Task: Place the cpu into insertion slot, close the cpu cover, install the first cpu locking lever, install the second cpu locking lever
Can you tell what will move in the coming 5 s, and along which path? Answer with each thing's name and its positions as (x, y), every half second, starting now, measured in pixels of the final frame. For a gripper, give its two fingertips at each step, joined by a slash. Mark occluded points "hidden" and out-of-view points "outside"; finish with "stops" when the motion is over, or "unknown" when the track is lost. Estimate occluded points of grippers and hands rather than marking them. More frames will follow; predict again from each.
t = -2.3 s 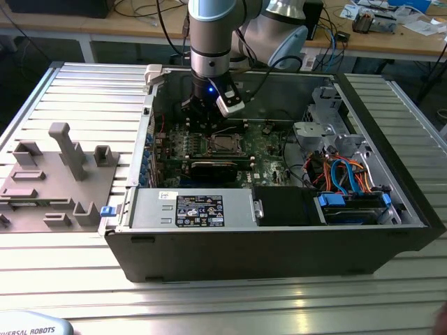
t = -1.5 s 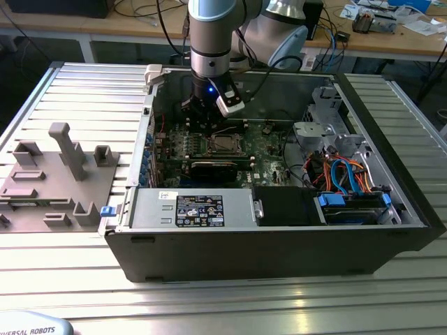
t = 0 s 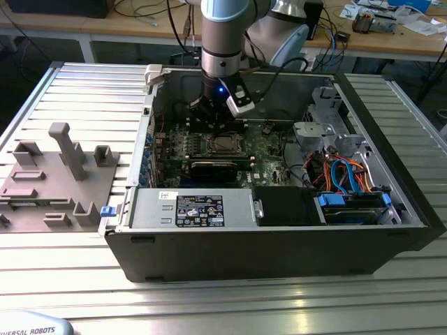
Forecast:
gripper: (216, 135)/(216, 135) (219, 135)/(218, 135) (221, 135)/(221, 135) (223, 135)/(223, 135) (226, 135)/(226, 135) stops

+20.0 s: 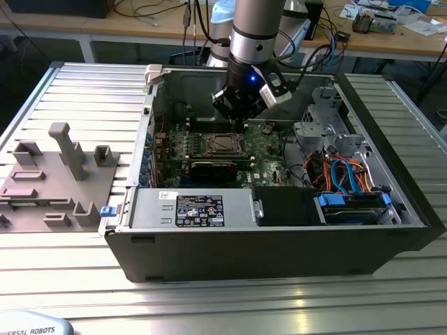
gripper: (237, 131)/(236, 131) (237, 131)/(236, 131) (237, 133)/(237, 133) (237, 135)/(237, 135) (237, 133)/(237, 133) (236, 132)/(236, 132) (234, 134)/(233, 134) (231, 138)/(231, 138) (221, 148)/(221, 148) (213, 153)/(213, 153) (212, 154)/(211, 154)

